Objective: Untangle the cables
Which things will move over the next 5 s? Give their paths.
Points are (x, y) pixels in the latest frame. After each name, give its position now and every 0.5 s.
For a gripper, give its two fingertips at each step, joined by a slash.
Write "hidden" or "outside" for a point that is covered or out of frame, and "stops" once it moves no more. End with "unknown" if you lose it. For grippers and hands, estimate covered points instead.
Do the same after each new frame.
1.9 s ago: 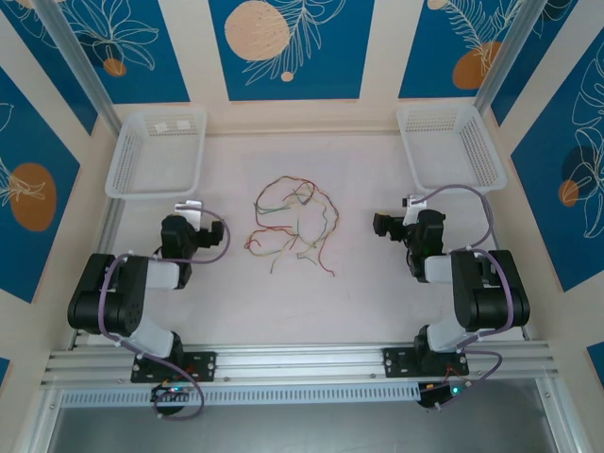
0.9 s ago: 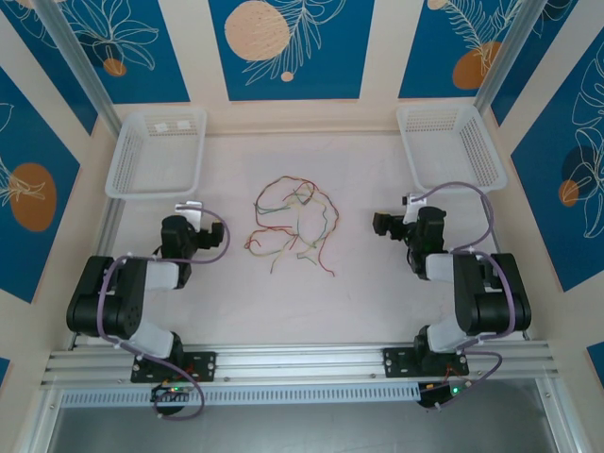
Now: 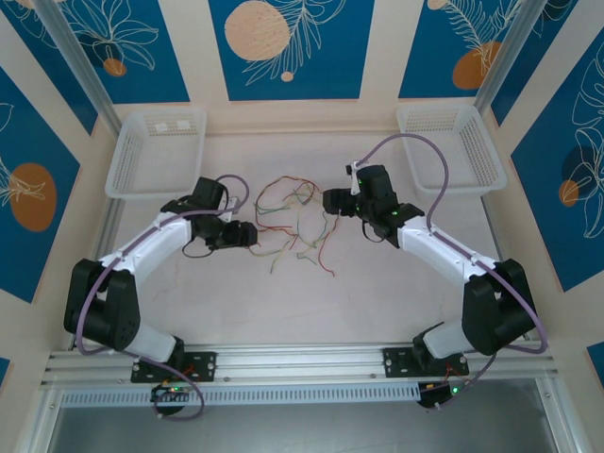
red cable: (265, 237) (268, 235) (266, 237) (266, 237) (266, 237) (266, 237) (266, 237) (266, 237) (266, 235) (266, 233) (269, 218)
yellow-green cable: (271, 250) (271, 250) (271, 250) (271, 250) (271, 250) (271, 250) (271, 250) (271, 250) (271, 251) (272, 252) (279, 239)
robot's left gripper: (232, 244)/(253, 241) (244, 244)/(264, 239) (238, 227)/(259, 227) (222, 238)/(246, 251) (240, 230)/(260, 248) (262, 223)/(270, 234) (254, 218)/(269, 237) (261, 238)/(276, 262) (263, 233)/(268, 241) (263, 224)/(263, 224) (249, 194)/(249, 194)
robot's right gripper: (329, 196)/(354, 193) (332, 200)/(358, 198) (333, 204)/(359, 201) (332, 205)/(359, 202) (326, 200)/(353, 199) (332, 203)/(360, 202) (339, 204)/(367, 203) (340, 204)/(367, 204) (343, 204)/(371, 205) (331, 207)/(358, 205) (294, 233)/(314, 215)

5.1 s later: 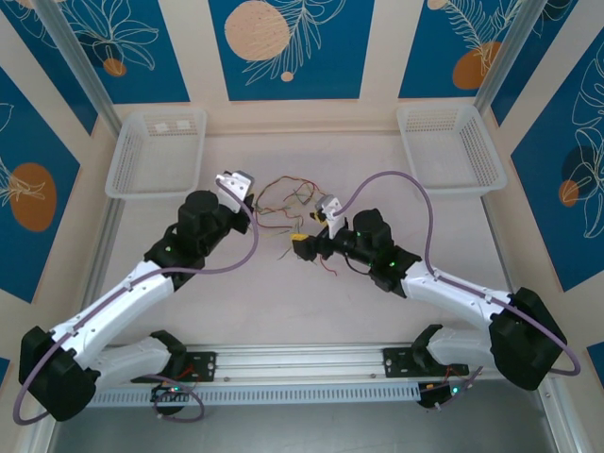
red cable: (270, 210) (267, 213) (265, 215) (244, 221) (224, 222) (217, 213) (230, 207) (223, 213) (204, 232) (196, 204) (188, 176)
yellow-green cable: (282, 232) (278, 236) (278, 232) (266, 226) (252, 223) (253, 213) (291, 210) (323, 193) (382, 152) (385, 157) (389, 162)
robot's left gripper: (248, 189)/(248, 189) (253, 190)/(253, 190) (256, 192)/(256, 192) (225, 191)/(226, 191) (187, 194)/(188, 194) (184, 197)/(184, 197) (187, 196)/(187, 196) (171, 196)/(172, 196) (142, 203)/(142, 203) (144, 201)/(144, 201) (147, 150)/(147, 150)
robot's right gripper: (292, 235)/(311, 215) (264, 240)/(280, 210) (262, 240)/(266, 230) (266, 238)/(266, 238) (266, 249)/(266, 249) (293, 229)/(293, 228) (333, 203)/(333, 202) (369, 193)/(369, 192) (420, 186)/(420, 186) (430, 183)/(431, 183) (428, 183)/(429, 183)

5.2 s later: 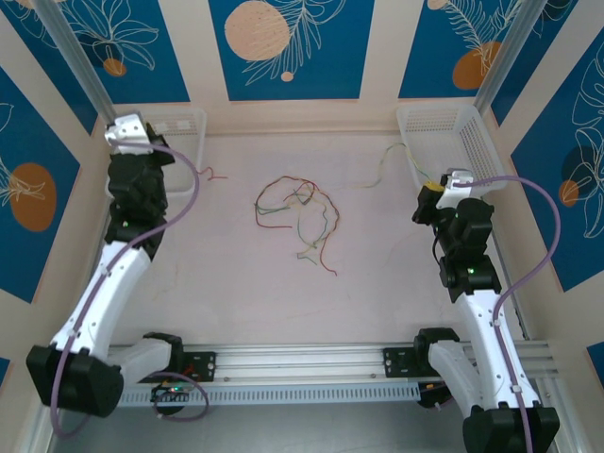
red cable: (185, 166) (157, 138) (159, 147) (179, 158) (186, 161) (187, 161) stops
yellow-green cable: (390, 164) (391, 158) (392, 160) (391, 160) (389, 160) (387, 160) (388, 158) (393, 153) (421, 145) (470, 133) (464, 150)
robot's left gripper: (137, 123)/(138, 123) (89, 92)/(89, 92) (126, 121)/(126, 121) (146, 143)/(147, 143) (160, 162)/(160, 162) (159, 168)/(163, 167) (133, 136)/(153, 133) (168, 139)/(193, 138) (265, 199)/(284, 210) (268, 202)/(286, 212) (262, 204)/(280, 213)
robot's right gripper: (428, 184)/(428, 184) (427, 186)/(427, 186) (426, 187)/(426, 187) (424, 187)/(424, 187) (423, 187)/(423, 187) (422, 187)/(423, 187) (421, 187)/(421, 187) (418, 187)/(419, 187) (464, 163)/(464, 163) (489, 161)/(489, 161) (487, 164)/(487, 165)

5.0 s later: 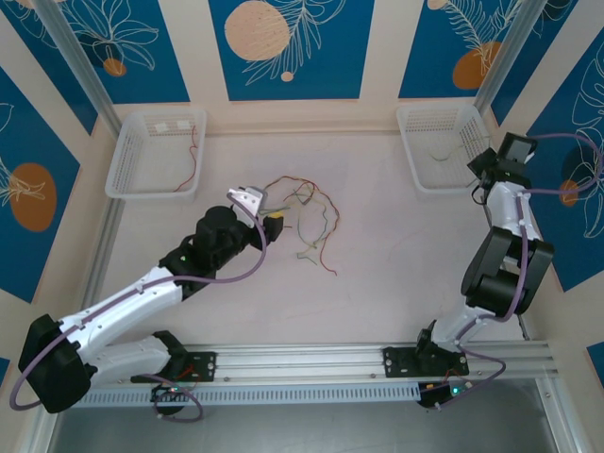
yellow-green cable: (463, 151) (457, 152) stops
red cable: (323, 218) (323, 218) (323, 218) (323, 218) (323, 218) (323, 218) (322, 218) (319, 213) (315, 204) (322, 201) (349, 212)
yellow-green cable: (314, 221) (314, 221) (314, 221) (314, 221) (314, 221) (314, 221) (314, 220) (308, 216) (298, 210) (303, 204) (333, 213)
robot's left gripper: (261, 205)/(280, 214) (258, 208)/(277, 217) (255, 208)/(275, 217) (253, 208)/(273, 216) (249, 205)/(272, 210) (279, 211)/(299, 216) (290, 222)/(303, 225) (294, 224)/(295, 224) (290, 206)/(290, 206) (291, 205)/(291, 205) (322, 211)/(322, 211)
robot's right gripper: (485, 164)/(486, 165) (465, 155)/(467, 157) (459, 162)/(469, 171) (470, 133)/(498, 151) (370, 168)/(394, 170) (334, 207)/(351, 209) (337, 207)/(353, 210) (340, 205)/(357, 209) (340, 208)/(356, 211) (351, 206)/(368, 209) (369, 206)/(387, 209)

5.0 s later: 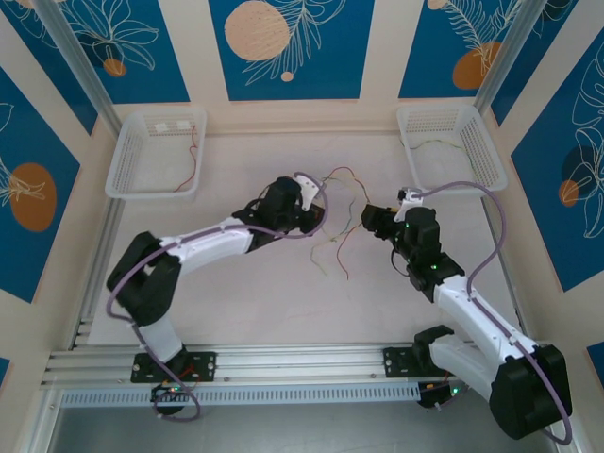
red cable: (280, 199) (280, 199) (280, 199) (280, 199) (280, 199) (281, 200) (274, 200) (263, 198) (261, 197) (268, 197) (274, 197)
green cable: (284, 193) (284, 193) (284, 193) (284, 193) (284, 193) (285, 193) (276, 195) (261, 194) (260, 193) (269, 193) (278, 193)
robot's left gripper: (322, 211)/(322, 211) (331, 202)/(341, 207) (286, 180)/(304, 185) (239, 220)/(260, 218) (244, 214)/(262, 215) (256, 217)/(256, 217) (246, 219)/(246, 219) (235, 195)/(235, 195) (244, 190)/(244, 190) (256, 187)/(256, 187) (261, 187)/(261, 187)
robot's right gripper: (368, 205)/(387, 209) (378, 208)/(398, 211) (371, 212)/(391, 213) (355, 211)/(375, 210) (356, 209)/(377, 208) (361, 205)/(384, 204) (359, 207)/(381, 206) (311, 226)/(329, 212) (299, 216)/(317, 200) (305, 202)/(320, 191) (273, 200)/(283, 194)

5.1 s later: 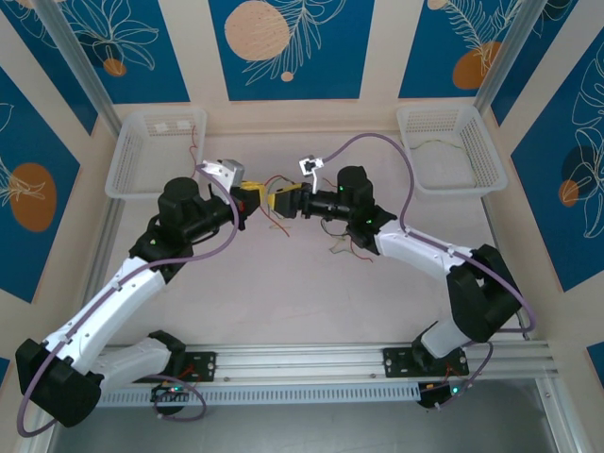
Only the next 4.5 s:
red cable: (276, 197) (266, 195) (252, 195) (262, 196) (290, 200) (282, 213) (277, 221) (267, 214) (232, 201) (222, 186)
green cable: (280, 193) (284, 193) (286, 197) (296, 199) (309, 197) (302, 202) (297, 204) (291, 204) (284, 194) (306, 174)
robot's left gripper: (262, 187)/(262, 187) (259, 189)/(259, 189) (221, 184)/(221, 184) (204, 181)/(204, 181) (195, 178)/(228, 183) (251, 183)/(272, 208) (279, 202)/(292, 223) (270, 199)/(270, 200) (218, 186)/(219, 186) (186, 185)/(186, 185)
robot's right gripper: (268, 198)/(278, 192) (262, 195)/(266, 193) (280, 208)/(280, 208) (298, 198)/(298, 197) (316, 195)/(316, 195) (305, 216)/(305, 215) (299, 221)/(299, 221) (299, 223)/(299, 222) (314, 212)/(314, 212) (354, 191)/(354, 191)

